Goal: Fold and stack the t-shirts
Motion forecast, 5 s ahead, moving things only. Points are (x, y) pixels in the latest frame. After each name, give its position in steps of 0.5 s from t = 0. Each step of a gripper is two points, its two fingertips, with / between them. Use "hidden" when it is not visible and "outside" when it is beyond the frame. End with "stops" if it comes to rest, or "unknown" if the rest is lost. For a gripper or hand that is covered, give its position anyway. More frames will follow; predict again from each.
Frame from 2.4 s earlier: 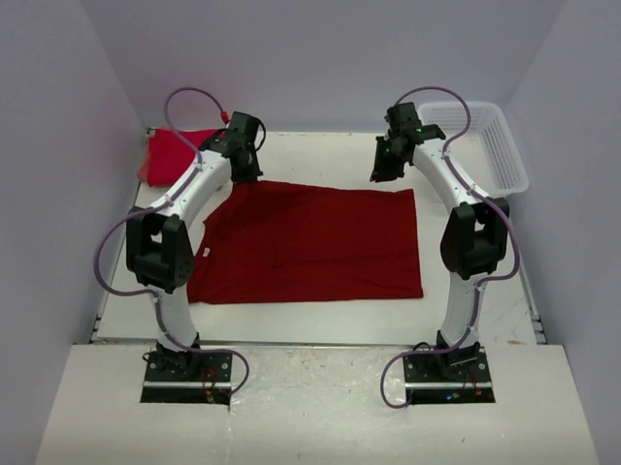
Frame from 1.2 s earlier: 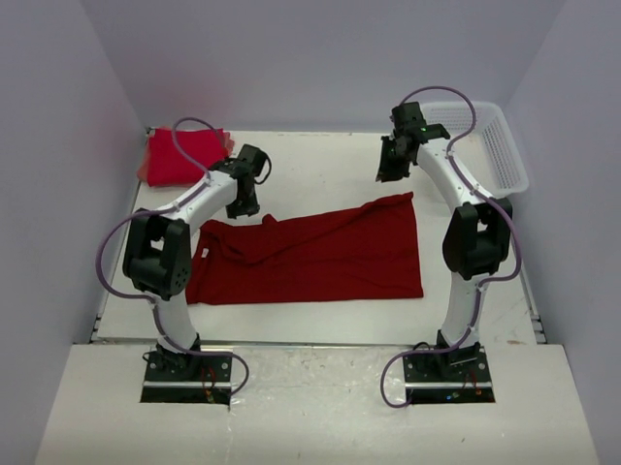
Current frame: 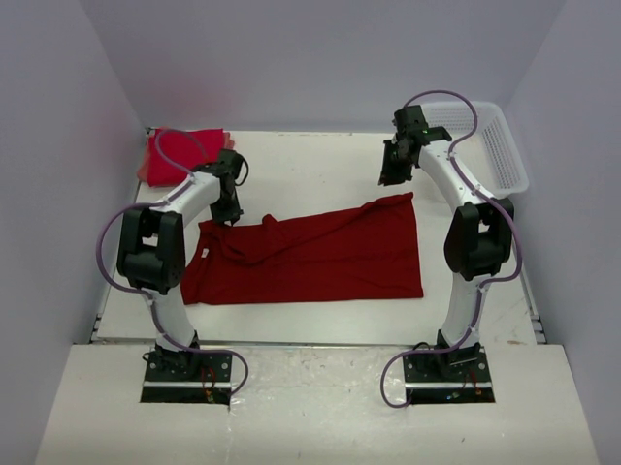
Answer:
dark red t-shirt: (310, 256) (310, 256) (310, 255) (308, 254) (308, 254) (308, 254) (307, 245) (306, 236) (304, 232) stops
robot's left gripper: (226, 225)/(230, 224) (230, 227)/(230, 227) (224, 209)/(224, 209) (222, 202)/(222, 202) (226, 200)/(226, 200) (227, 198)/(227, 198) (225, 183)/(225, 183) (227, 151)/(227, 151) (238, 125)/(238, 125) stops
robot's right gripper: (382, 183)/(384, 184) (399, 180)/(401, 181) (406, 189)/(411, 191) (407, 199)/(416, 201) (403, 189)/(416, 193) (408, 198)/(408, 198) (413, 182)/(413, 182) (416, 169)/(416, 169) (415, 177)/(415, 177) stops

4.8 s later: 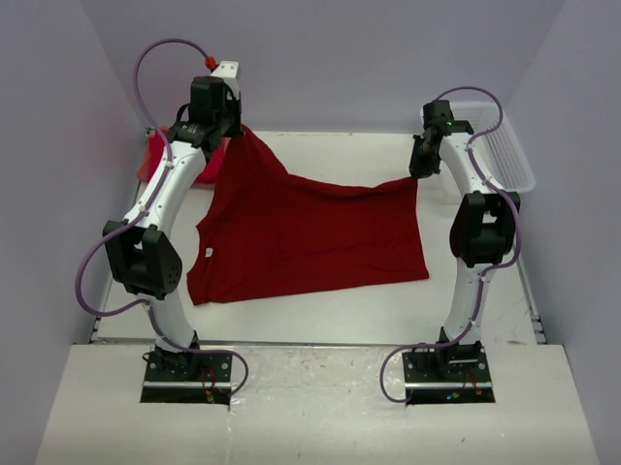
dark red t-shirt: (303, 228) (303, 228) (308, 226) (312, 226) (314, 232) (315, 243) (315, 247) stops
robot's left gripper: (238, 122)/(238, 122) (239, 122)/(239, 122) (242, 134)/(242, 134) (244, 138)/(244, 138) (264, 174)/(264, 174) (239, 199)/(239, 199) (232, 218)/(232, 218) (228, 221)/(228, 221) (225, 222)/(225, 222) (232, 239)/(234, 239) (249, 235)/(255, 235)
robot's right gripper: (415, 178)/(415, 178) (414, 178)/(414, 178) (419, 157)/(419, 157) (417, 167)/(417, 167) (417, 177)/(417, 177) (426, 195)/(426, 195) (430, 205)/(430, 205) (429, 216)/(429, 216) (427, 208)/(436, 210) (405, 192)/(413, 193) (395, 190)/(403, 191)

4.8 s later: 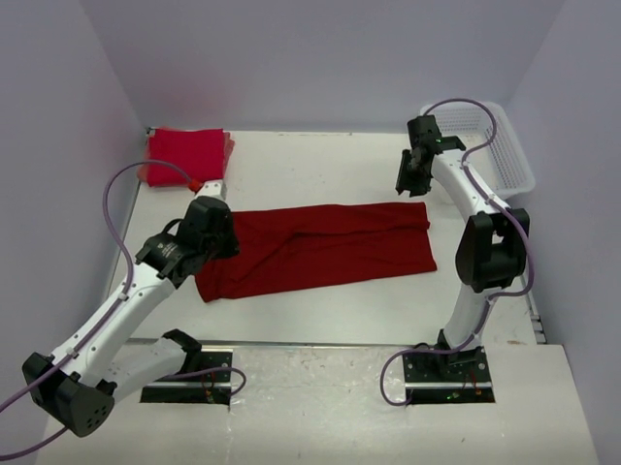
robot's left gripper: (232, 243)/(238, 243) (265, 230)/(274, 231) (259, 222)/(269, 221) (266, 226)/(275, 225) (261, 226)/(270, 225) (264, 231)/(269, 230) (272, 231)/(272, 231) (291, 269)/(291, 269) (291, 256)/(296, 257) (260, 234)/(260, 234) (241, 228)/(241, 228)
robot's right gripper: (401, 193)/(409, 195) (393, 190)/(402, 191) (395, 187)/(403, 188) (395, 187)/(403, 188) (394, 187)/(403, 188) (394, 189)/(403, 190) (392, 189)/(401, 191) (391, 190)/(399, 191) (389, 190)/(398, 191) (382, 194)/(382, 194) (357, 231)/(357, 231)

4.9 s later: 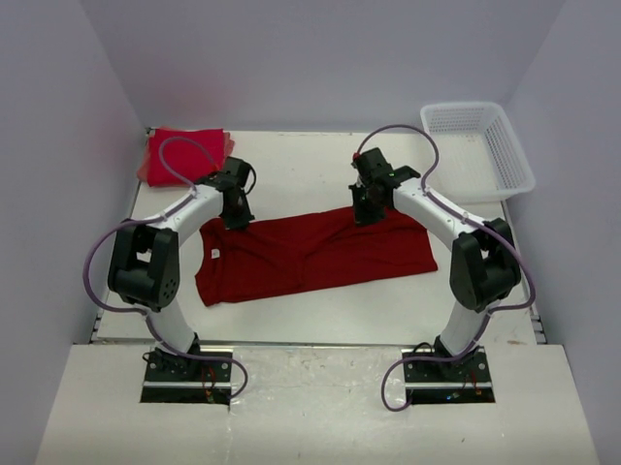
dark red t-shirt: (315, 253) (315, 253) (316, 256) (317, 259) (319, 261) (319, 261) (319, 261) (319, 261) (317, 249) (300, 232) (296, 232)
robot's left gripper: (244, 228)/(244, 228) (235, 238)/(235, 238) (237, 226)/(237, 226) (256, 200)/(256, 200) (309, 180)/(309, 180) (306, 162)/(309, 162) (296, 153)/(296, 153) (301, 192)/(301, 192) (306, 183)/(306, 183) (302, 170)/(302, 170) (289, 141)/(299, 141)
robot's right gripper: (358, 225)/(358, 225) (355, 250)/(355, 250) (347, 270)/(347, 270) (320, 283)/(320, 283) (289, 286)/(289, 286) (282, 251)/(282, 251) (333, 245)/(333, 245) (349, 283)/(349, 283) (339, 291)/(339, 291) (311, 270)/(311, 270) (315, 251)/(327, 247)

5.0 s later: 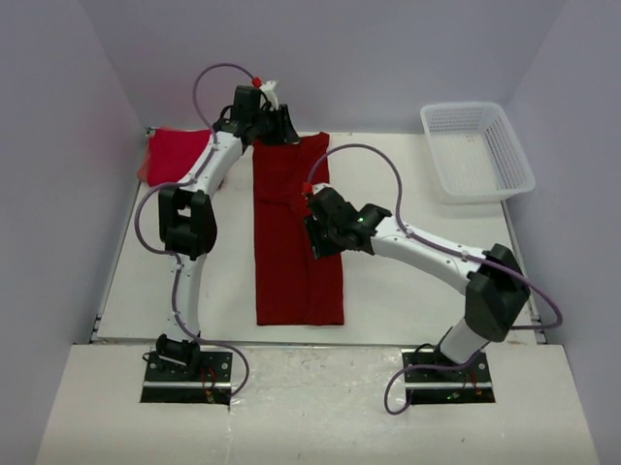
robot's left gripper: (289, 141)/(299, 141) (269, 211)/(278, 209) (274, 254)/(281, 253) (303, 286)/(308, 287) (308, 303)/(314, 305) (307, 303)/(313, 304) (301, 311)/(302, 311) (291, 301)/(297, 302) (261, 313)/(278, 313) (255, 323)/(271, 322) (253, 320)/(267, 317)
robot's right gripper: (315, 251)/(327, 247) (346, 285)/(362, 284) (338, 305)/(351, 306) (339, 310)/(351, 312) (337, 315)/(347, 317) (340, 320)/(340, 320) stops

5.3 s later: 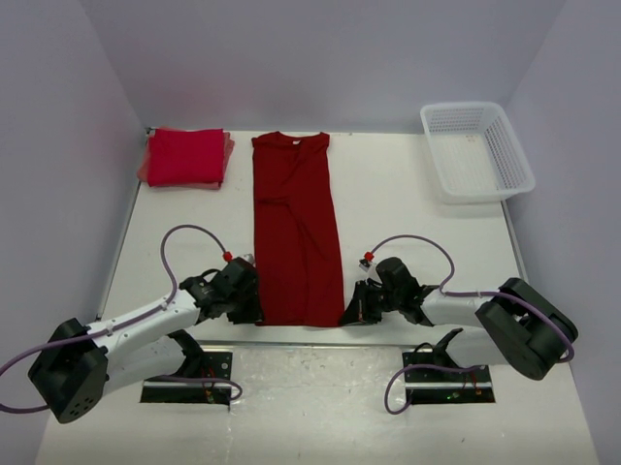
dark red t-shirt: (296, 232) (295, 233) (295, 233) (294, 228) (292, 206) (291, 202) (290, 199) stops
robot's left gripper: (257, 319)/(263, 318) (260, 321)/(260, 321) (259, 324)/(259, 324) (266, 296)/(266, 296) (257, 229)/(257, 229) (255, 216)/(255, 216) (258, 213)/(258, 213) (244, 169)/(253, 167) (279, 201)/(279, 201) (265, 212)/(265, 212) (254, 233)/(254, 233)
robot's right gripper: (339, 323)/(339, 323) (340, 321)/(340, 321) (349, 319)/(349, 319) (345, 298)/(345, 298) (326, 217)/(326, 217) (332, 214)/(332, 214) (329, 208)/(329, 208) (331, 171)/(346, 169) (326, 208)/(326, 208) (312, 223)/(312, 223) (311, 241)/(311, 241)

